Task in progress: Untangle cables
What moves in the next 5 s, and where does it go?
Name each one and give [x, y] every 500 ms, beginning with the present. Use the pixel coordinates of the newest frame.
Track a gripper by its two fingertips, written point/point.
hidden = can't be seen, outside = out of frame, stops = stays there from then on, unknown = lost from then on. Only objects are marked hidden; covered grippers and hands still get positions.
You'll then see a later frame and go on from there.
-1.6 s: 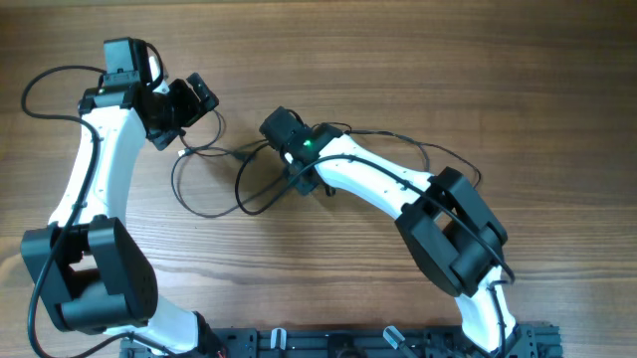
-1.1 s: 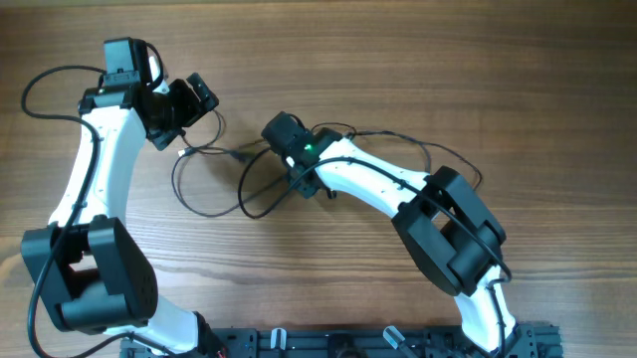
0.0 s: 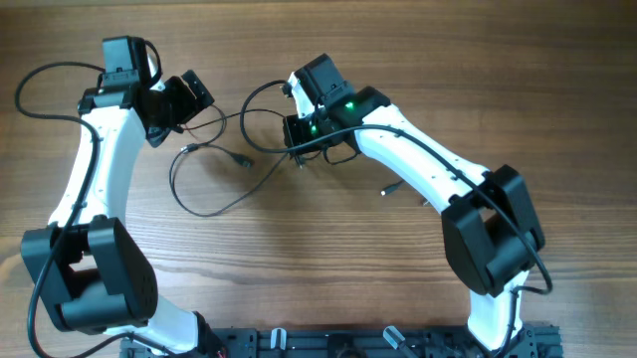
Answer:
thick black cable: [271, 164] [265, 159] [260, 153] [272, 144] [279, 140] stops
thin black cable: [302, 142] [296, 135] [291, 128] [298, 116] [302, 116] [302, 120] stops
robot's left gripper: [173, 125]/[209, 97] [175, 126]/[211, 96] [194, 119]/[229, 96] [239, 109]/[245, 107] [280, 114]/[281, 114] [271, 114]/[285, 113] [269, 112]/[277, 110] [261, 115]/[270, 107] [264, 126]/[271, 117] [265, 130]/[271, 117] [271, 132]/[277, 117]
robot's right gripper: [287, 142]/[287, 142] [298, 127]/[298, 127] [263, 120]/[263, 120] [294, 91]/[294, 91] [283, 89]/[283, 89] [278, 99]/[278, 99] stops

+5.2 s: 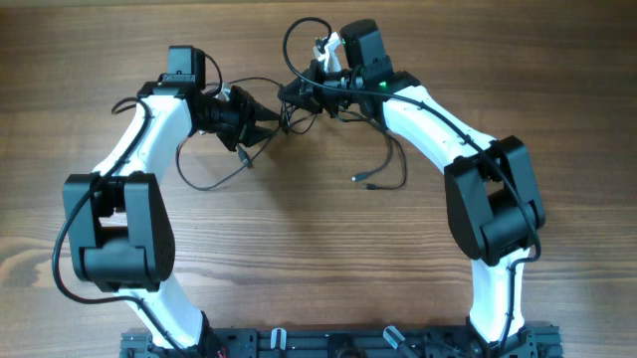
thick black cable: [279, 142] [279, 142] [280, 141] [281, 141] [282, 140] [284, 138] [278, 123] [280, 134] [273, 139] stops
thin black cable: [302, 121] [302, 121] [303, 120] [304, 119] [307, 121] [308, 117] [304, 98] [307, 114] [290, 122] stops
robot's left gripper: [275, 132]/[281, 119] [275, 132]/[281, 118] [285, 139]/[291, 127] [290, 155]/[299, 142] [257, 156]/[271, 143] [254, 154]/[270, 143] [259, 148]/[263, 146] [257, 147]/[263, 144] [244, 146]/[253, 142] [241, 147]/[253, 141] [218, 147]/[228, 140]
robot's right gripper: [279, 96]/[280, 96] [279, 95]/[279, 95] [280, 94]/[280, 95] [280, 94]/[280, 95] [291, 89]/[293, 92] [308, 87]/[308, 87] [301, 64]/[301, 64] [301, 96]/[301, 96] [269, 117]/[272, 119] [263, 100]/[293, 110] [274, 84]/[296, 88]

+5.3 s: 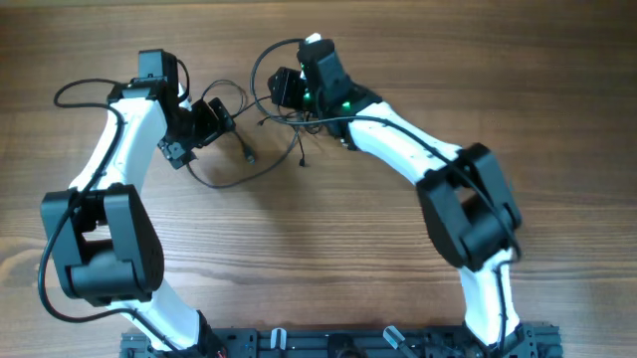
thick black cable: [272, 140] [274, 137] [274, 137] [275, 139] [276, 140] [276, 140] [280, 140] [284, 140] [282, 142] [274, 152] [278, 152]
thin black cable: [285, 119] [283, 125] [284, 120] [290, 123] [295, 125] [296, 125] [300, 126] [305, 126] [302, 134] [291, 151] [295, 150]
robot's right gripper: [270, 83]/[293, 87] [272, 122]/[282, 124] [298, 163]/[303, 164] [309, 122]/[322, 123] [315, 103]/[336, 105] [321, 120]/[334, 122] [335, 139]/[336, 139] [332, 115]/[332, 116] [320, 125]/[320, 125] [303, 152]/[308, 152] [300, 138]/[342, 140]

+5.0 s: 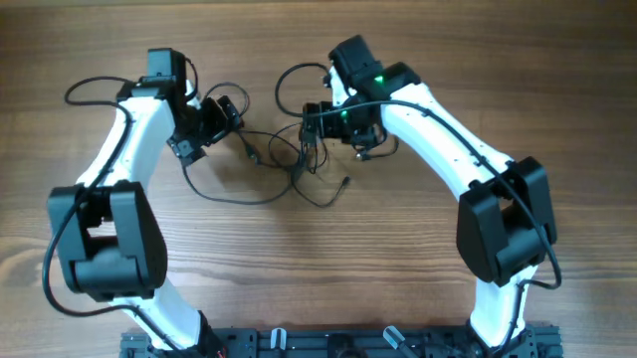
thin black cable: [295, 150] [295, 150] [295, 150] [295, 150] [298, 148] [297, 149] [297, 150] [298, 149] [300, 149] [308, 136] [318, 133]
robot's left gripper: [206, 152]/[242, 126] [227, 149]/[264, 126] [231, 142]/[256, 127] [244, 139]/[260, 129] [245, 138]/[260, 130] [245, 139]/[260, 130] [245, 139]/[260, 129] [244, 139]/[260, 129] [244, 138]/[259, 130] [249, 134]/[249, 134] [249, 134]/[249, 134]
robot's right gripper: [300, 138]/[342, 140] [301, 137]/[343, 140] [301, 137]/[343, 140] [295, 126]/[337, 129] [342, 114]/[368, 123] [320, 128]/[336, 134] [311, 137]/[323, 140] [317, 133]/[321, 135] [321, 138]/[321, 138] [329, 116]/[329, 116] [345, 120]/[345, 120]

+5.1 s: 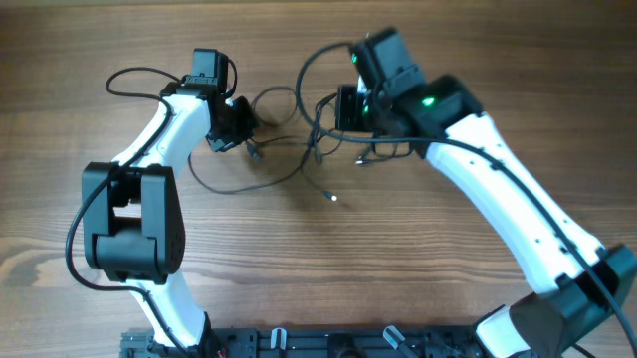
thick black cable: [287, 145] [290, 154] [286, 156] [286, 156] [284, 157] [287, 154] [292, 150] [296, 146] [297, 145] [296, 155] [288, 168]
thin black cable: [320, 133] [328, 150] [325, 151] [325, 151] [325, 152] [328, 146] [332, 139] [337, 132] [342, 131] [347, 132] [338, 132]
robot's left gripper: [248, 134]/[250, 134] [248, 135]/[250, 134] [247, 136]/[250, 134] [246, 136]/[251, 134] [245, 137]/[252, 133] [245, 137]/[252, 133] [245, 138]/[252, 133] [263, 129]/[277, 123] [323, 125]/[336, 125] [341, 129]/[341, 129] [300, 136]/[300, 136]
robot's right gripper: [346, 108]/[346, 108] [368, 132]/[368, 132] [324, 127]/[351, 124] [333, 126]/[370, 122] [344, 130]/[356, 129] [330, 110]/[331, 110] [342, 95]/[343, 95] stops

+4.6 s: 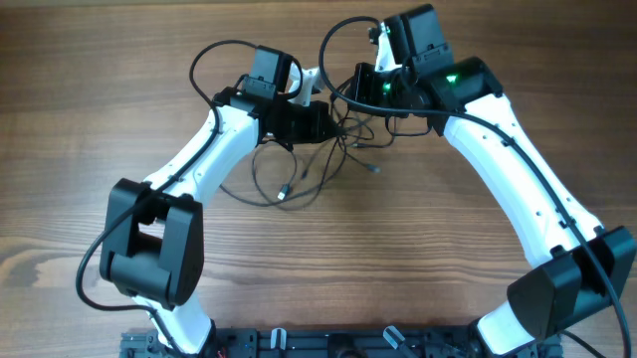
thick black cable: [295, 160] [287, 170] [264, 167] [261, 167] [264, 166] [268, 165] stops
thin black cable: [348, 132] [335, 132] [312, 131] [331, 130] [343, 137] [353, 145] stops
robot's left gripper: [336, 131]/[336, 131] [289, 134]/[289, 134] [258, 129]/[258, 129] [263, 128]/[263, 128] [268, 129]/[268, 129] [298, 132]/[298, 132] [300, 131]/[302, 130] [296, 130]/[306, 130] [267, 129]/[289, 123] [225, 139]/[261, 119] [224, 139]/[260, 119]
robot's right gripper: [347, 95]/[347, 95] [350, 97]/[351, 97] [337, 101]/[337, 101] [386, 78]/[386, 78] [416, 110]/[417, 110] [407, 143]/[412, 145] [384, 136]/[419, 151] [387, 130]/[423, 148] [397, 113]/[434, 126] [330, 112]/[363, 110] [315, 124]/[340, 121]

